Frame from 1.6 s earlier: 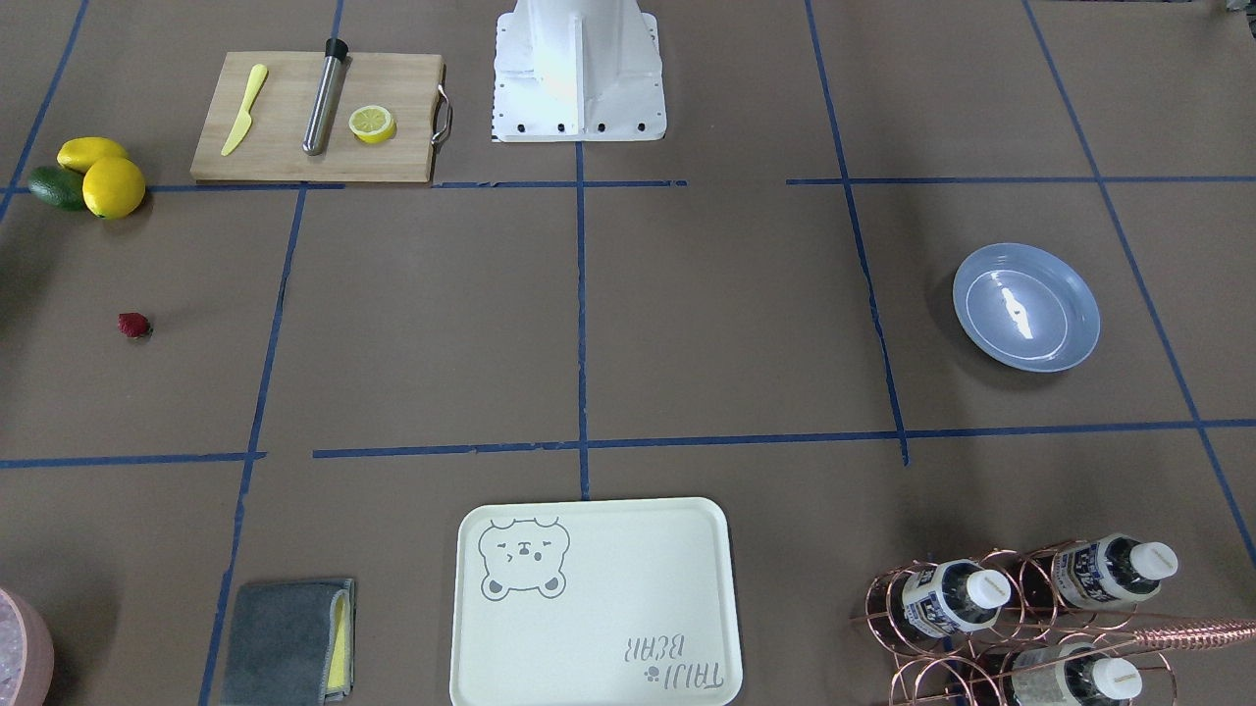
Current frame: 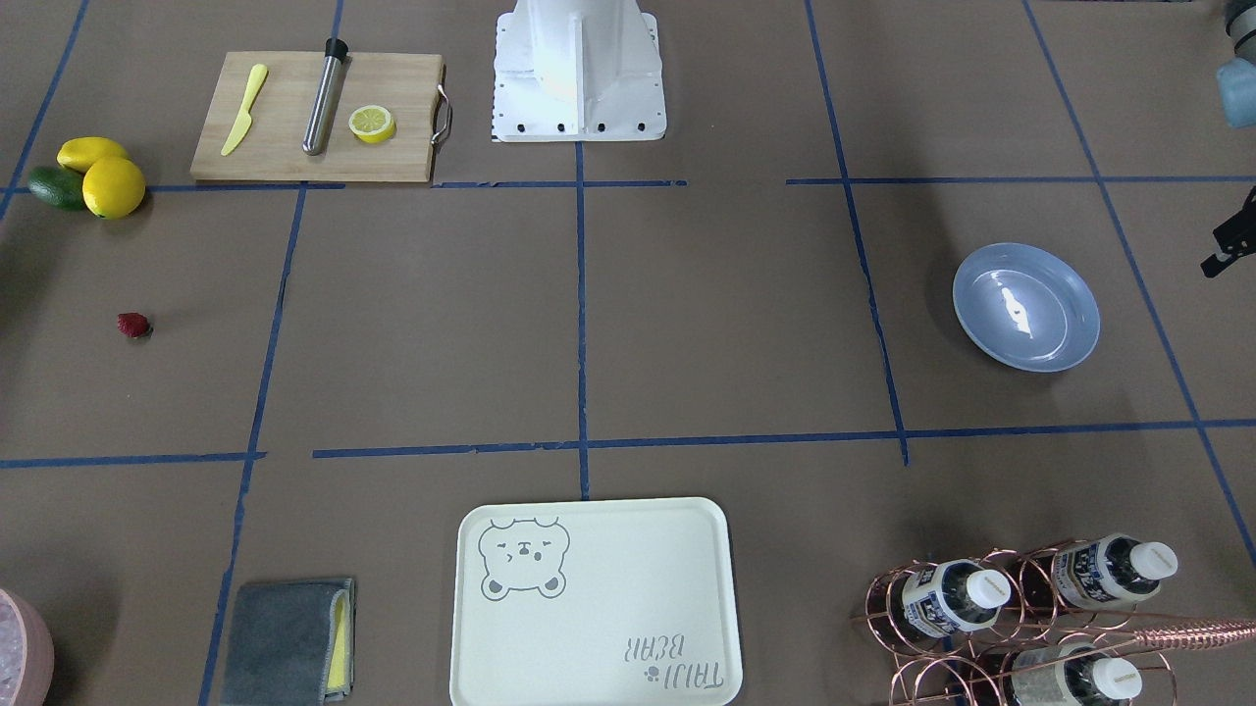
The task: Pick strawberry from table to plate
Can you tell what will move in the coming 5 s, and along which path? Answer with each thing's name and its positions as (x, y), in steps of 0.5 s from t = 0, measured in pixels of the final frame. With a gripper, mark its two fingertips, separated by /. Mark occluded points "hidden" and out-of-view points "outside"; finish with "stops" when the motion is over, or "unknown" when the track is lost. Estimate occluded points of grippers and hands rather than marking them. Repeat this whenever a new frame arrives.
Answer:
blue plate: (1026, 306) (1026, 306) (1026, 306) (1026, 306) (1026, 306) (1026, 306) (1020, 309) (1000, 320) (979, 331) (915, 339) (700, 334)
robot's left gripper: outside/(1212, 273) (1251, 289)/(1187, 274) (1213, 299)/(1151, 279) (1172, 313)/(1111, 296) (1145, 318)/(1085, 304) (1127, 321)/(1077, 310) (1103, 323)/(1078, 317) (1080, 311)/(1077, 310) (1086, 311)/(1083, 310) (1006, 335)/(1003, 335) (770, 317)/(768, 317)
robot's right gripper: outside outside outside outside outside outside outside outside outside outside (50, 349)/outside

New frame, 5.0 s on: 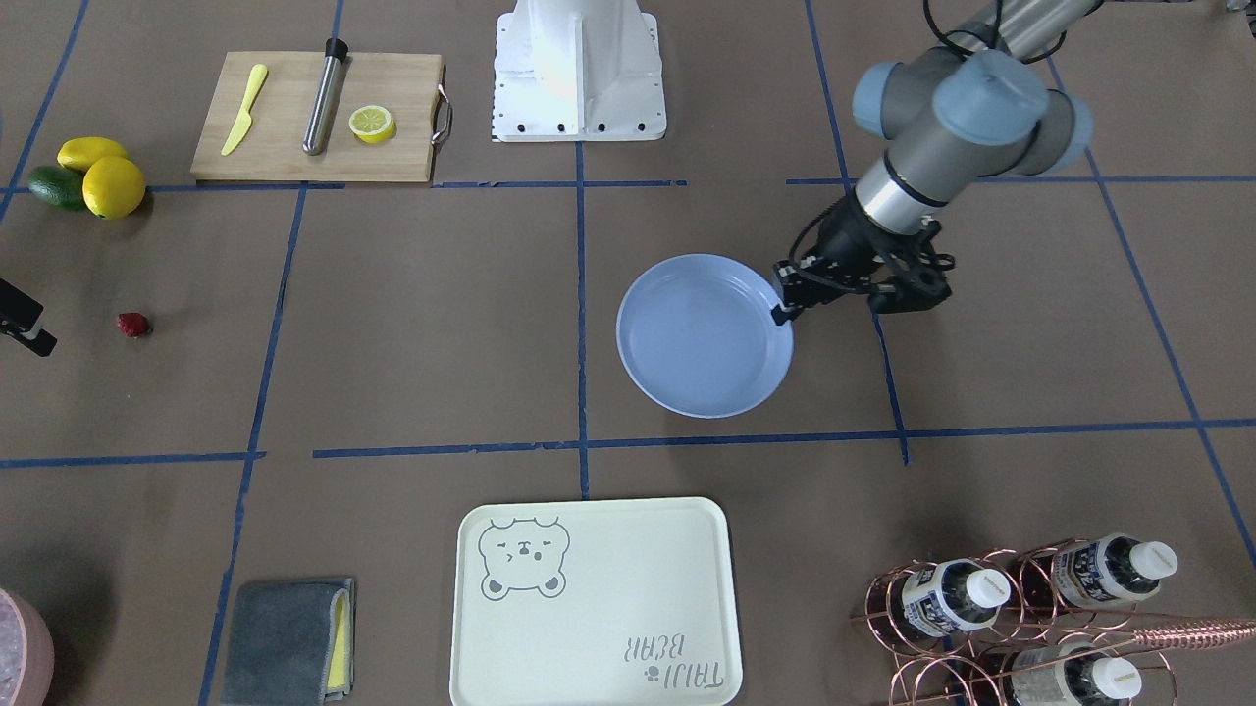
blue plate: (704, 335) (651, 321) (598, 306) (569, 298) stops
red strawberry: (133, 326) (133, 326) (133, 326) (133, 326) (133, 326) (133, 326) (133, 326) (133, 326) (133, 326) (202, 326) (290, 326)
robot's left gripper: (786, 320)/(784, 321) (664, 287)/(661, 287) (642, 281)/(638, 281) (669, 282)/(640, 284) (705, 276)/(648, 278) (714, 277)/(656, 280) (717, 280)/(659, 284) (718, 282)/(660, 286) (718, 283)/(661, 287) (718, 282)/(660, 286) (752, 298)/(692, 302)
robot's right gripper: (46, 350)/outside (91, 337)/(20, 343) (116, 326)/(46, 331) (125, 325)/(55, 329) (150, 308)/(80, 316) (171, 312)/(103, 319) (172, 321)/(116, 327) (163, 325)/(115, 330) (156, 328)/(114, 332) (142, 332)/(119, 334) (189, 347)/(166, 351)

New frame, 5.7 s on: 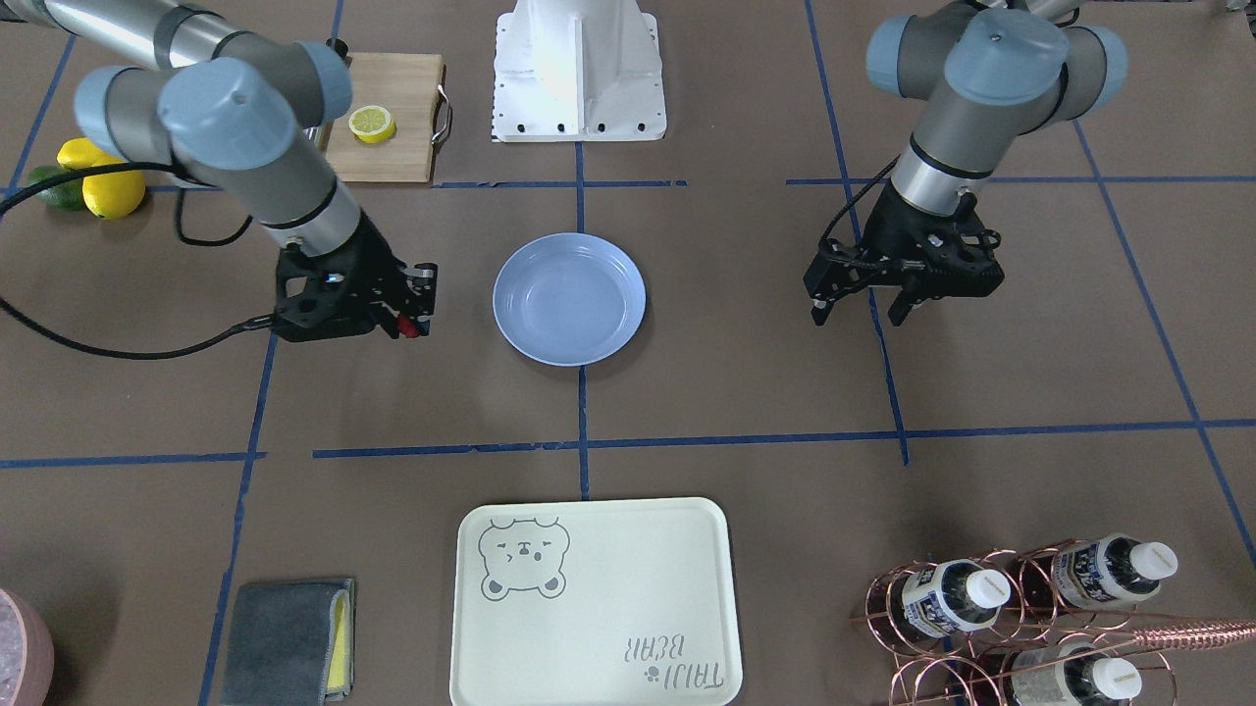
red strawberry: (408, 326) (478, 320) (548, 313) hidden hidden hidden (571, 310) stops
robot's left gripper: (886, 321)/(816, 319) (1004, 331)/(927, 324) (1051, 335)/(971, 326) (1053, 335)/(973, 326) (1054, 336)/(974, 326) (1087, 337)/(1005, 326) (1247, 323)/(1157, 306) outside outside outside outside
robot's right gripper: (419, 332)/(394, 335) (529, 308)/(505, 311) (576, 317)/(554, 319) (583, 317)/(561, 318) (600, 307)/(543, 311) (511, 295)/(432, 298) (261, 313)/(168, 332) outside outside outside outside

